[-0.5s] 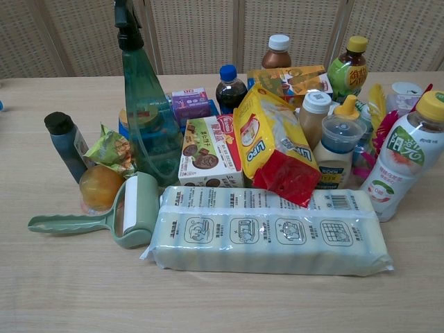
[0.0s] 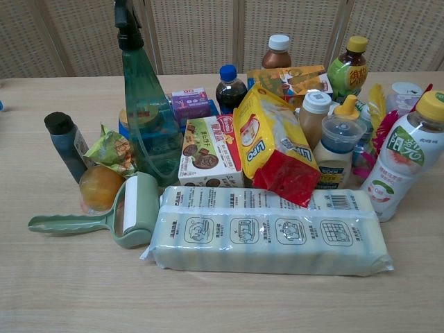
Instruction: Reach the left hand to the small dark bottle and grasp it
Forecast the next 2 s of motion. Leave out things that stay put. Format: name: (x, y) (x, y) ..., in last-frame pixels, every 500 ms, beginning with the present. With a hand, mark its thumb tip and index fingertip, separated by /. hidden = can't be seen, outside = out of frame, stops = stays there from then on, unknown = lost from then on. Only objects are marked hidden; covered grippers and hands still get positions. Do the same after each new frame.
small dark bottle with black cap: (71, 148) (71, 148) (72, 147) (75, 141) (76, 122)
left robot hand: outside (8, 161)/(12, 93) (49, 159)/(48, 100) (88, 160)/(89, 115) (89, 140)/(87, 105)

